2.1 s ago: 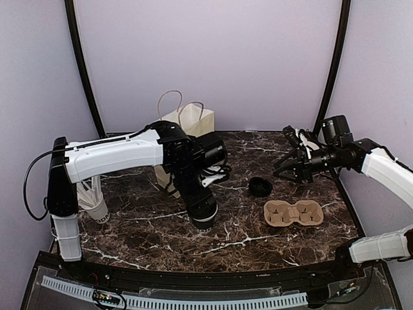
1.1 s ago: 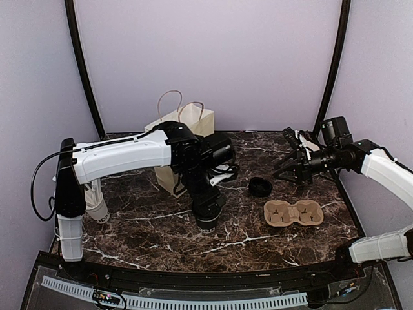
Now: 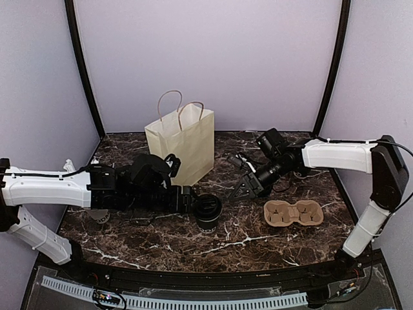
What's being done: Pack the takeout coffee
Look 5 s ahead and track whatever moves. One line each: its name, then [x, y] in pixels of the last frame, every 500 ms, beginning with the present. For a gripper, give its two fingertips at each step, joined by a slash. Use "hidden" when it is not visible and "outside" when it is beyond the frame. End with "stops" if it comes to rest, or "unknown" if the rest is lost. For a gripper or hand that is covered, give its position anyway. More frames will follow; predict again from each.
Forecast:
robot's left gripper: [178, 201]/[199, 201] [186, 201]/[205, 197] [193, 207]/[209, 204] [194, 208]/[209, 205] [195, 210]/[207, 206] [195, 209]/[206, 205] [194, 205]/[209, 202] [188, 210]/[206, 208] [188, 209]/[202, 208] [190, 204]/[203, 203] [198, 199]/[210, 199]
robot's right gripper: [230, 200]/[232, 198] [222, 202]/[224, 202] [220, 204]/[222, 205] [220, 205]/[221, 206] [219, 207]/[221, 209] [220, 206]/[222, 208] [220, 203]/[222, 203] [218, 196]/[220, 195] [217, 201]/[218, 200] [224, 209]/[224, 208] [229, 211]/[230, 211]

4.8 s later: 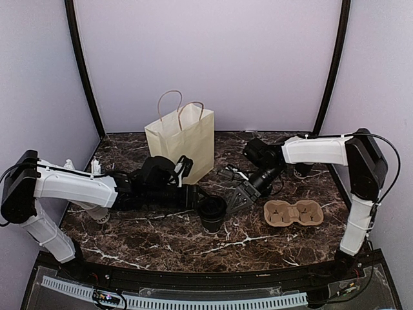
robot's left gripper: [197, 199]/[209, 199] [200, 199]/[212, 200] [202, 198]/[213, 198] [203, 199]/[213, 196] [202, 196]/[212, 196] [203, 181]/[218, 185] [191, 198]/[207, 200] [194, 203]/[210, 204] [196, 194]/[211, 197] [199, 194]/[213, 197] [200, 195]/[213, 197]
robot's right gripper: [228, 212]/[229, 211] [230, 204]/[231, 204] [228, 207]/[230, 208] [226, 207]/[228, 209] [228, 199]/[231, 199] [223, 195]/[225, 194] [222, 199]/[223, 199] [228, 208]/[228, 208] [230, 214]/[229, 213] [231, 203]/[233, 202] [228, 208]/[230, 208]

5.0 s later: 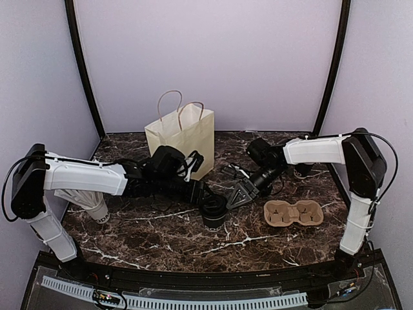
black paper coffee cup: [214, 214] [213, 214] [212, 214] [212, 215] [212, 215] [212, 219] [210, 219] [207, 219] [204, 219] [203, 219] [201, 218]
black plastic lid: [214, 205] [213, 204] [212, 204] [212, 205] [212, 205] [212, 211] [211, 209] [208, 210] [204, 211] [203, 211] [200, 211]
robot's left gripper: [200, 195]/[213, 197] [200, 197]/[212, 198] [198, 193]/[212, 196] [193, 175]/[209, 179] [187, 203]/[206, 202] [193, 205]/[209, 204] [197, 203]/[212, 202] [191, 207]/[204, 205] [192, 208]/[203, 205] [191, 210]/[202, 207] [188, 211]/[197, 207]
robot's right gripper: [228, 208]/[230, 208] [228, 210]/[230, 210] [228, 208]/[230, 207] [230, 202]/[232, 200] [221, 198]/[223, 196] [226, 212]/[227, 210] [227, 213]/[229, 212] [223, 217]/[226, 216] [218, 219]/[220, 218] [215, 219]/[218, 218] [213, 218]/[217, 217]

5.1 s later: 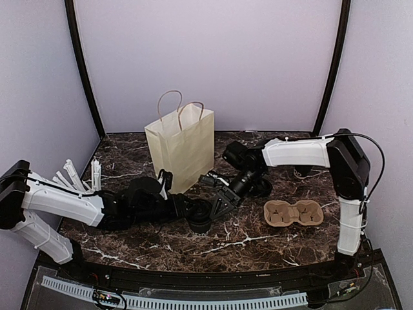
black paper coffee cup: [200, 218] [201, 214] [198, 207] [198, 207] [200, 207] [202, 207] stops
black plastic lid: [199, 211] [201, 208] [198, 198] [197, 198] [199, 197] [201, 197] stops
robot's left gripper: [188, 210]/[197, 206] [189, 198]/[205, 198] [174, 190]/[190, 191] [173, 187]/[183, 185] [182, 189]/[191, 187] [183, 187]/[191, 184] [181, 183]/[192, 180] [191, 188]/[200, 185] [195, 188]/[201, 186] [195, 191]/[201, 189] [194, 192]/[199, 190]
robot's right gripper: [213, 217]/[217, 216] [216, 212]/[218, 208] [223, 202]/[225, 196] [212, 201]/[212, 199] [203, 206]/[203, 202] [204, 206]/[204, 197] [205, 208]/[205, 199] [204, 208]/[204, 199] [206, 204]/[206, 196] stops

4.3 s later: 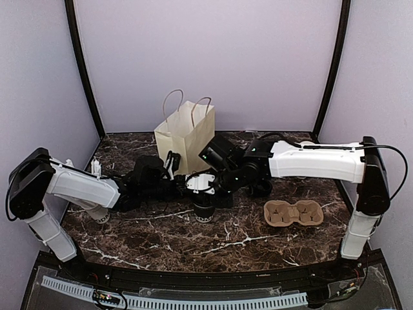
black paper coffee cup: [204, 206] [204, 207] [203, 208] [203, 208] [202, 208] [202, 208] [201, 209] [199, 211] [197, 214] [194, 216] [191, 217]
black plastic lid: [203, 196] [203, 197] [203, 198] [202, 198] [201, 198] [201, 198] [201, 200] [198, 202] [196, 204] [194, 206] [191, 209]
robot's left gripper: [196, 190]/[201, 187] [194, 192]/[200, 190] [194, 193]/[199, 191] [193, 193]/[199, 191] [193, 193]/[198, 191] [192, 193]/[197, 191] [183, 191]/[196, 189] [181, 197]/[197, 196] [181, 205]/[196, 202] [187, 195]/[201, 192] [188, 191]/[199, 190]
robot's right gripper: [205, 205]/[206, 196] [204, 202]/[204, 194] [205, 207]/[205, 199] [204, 212]/[204, 203] [203, 207]/[204, 198] [205, 215]/[205, 206] [213, 202]/[214, 190] [214, 194]/[216, 183] [207, 203]/[209, 193] [215, 218]/[215, 210] [218, 218]/[218, 210]

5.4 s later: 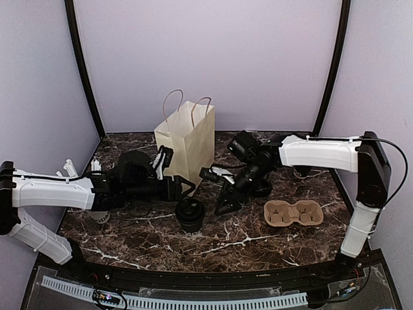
robot's left gripper: [181, 186]/[194, 186] [167, 203]/[175, 200] [174, 203]/[181, 199] [179, 203]/[184, 201] [178, 202]/[185, 199] [163, 162]/[181, 164] [119, 142]/[142, 143] [115, 136]/[138, 139] stops
robot's right gripper: [216, 214]/[218, 206] [208, 214]/[210, 210] [206, 211]/[208, 208] [205, 211]/[208, 210] [206, 207]/[210, 201] [203, 197]/[207, 182] [187, 211]/[186, 188] [189, 217]/[188, 194] [189, 218]/[188, 197] [190, 224]/[188, 203] [202, 219]/[202, 199]

